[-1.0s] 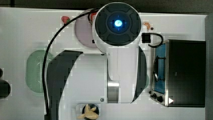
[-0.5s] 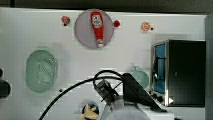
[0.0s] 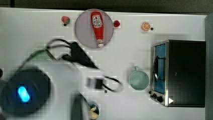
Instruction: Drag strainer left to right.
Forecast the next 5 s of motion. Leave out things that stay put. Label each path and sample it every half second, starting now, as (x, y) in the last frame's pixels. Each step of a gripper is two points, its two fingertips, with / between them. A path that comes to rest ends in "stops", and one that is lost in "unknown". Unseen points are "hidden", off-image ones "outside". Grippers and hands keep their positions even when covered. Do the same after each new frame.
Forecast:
green oval strainer: (42, 71) (42, 71) (42, 71) (44, 72) (53, 71) (65, 71) (80, 71) (97, 69) (106, 69) (111, 70) (114, 71)
gripper: (89, 84)/(74, 64) (56, 89)/(50, 73) (41, 87)/(38, 73) (53, 80)/(52, 67) (63, 75)/(64, 62) (73, 77)/(74, 64) (87, 78)/(89, 65) (106, 76)/(107, 63) (117, 78)/(118, 65) (122, 77)/(123, 64) (122, 78)/(117, 63)

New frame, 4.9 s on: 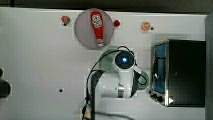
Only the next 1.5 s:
gripper: (122, 79)/(119, 64) (127, 72)/(114, 56) (136, 84)/(118, 65) (139, 85)/(121, 66)

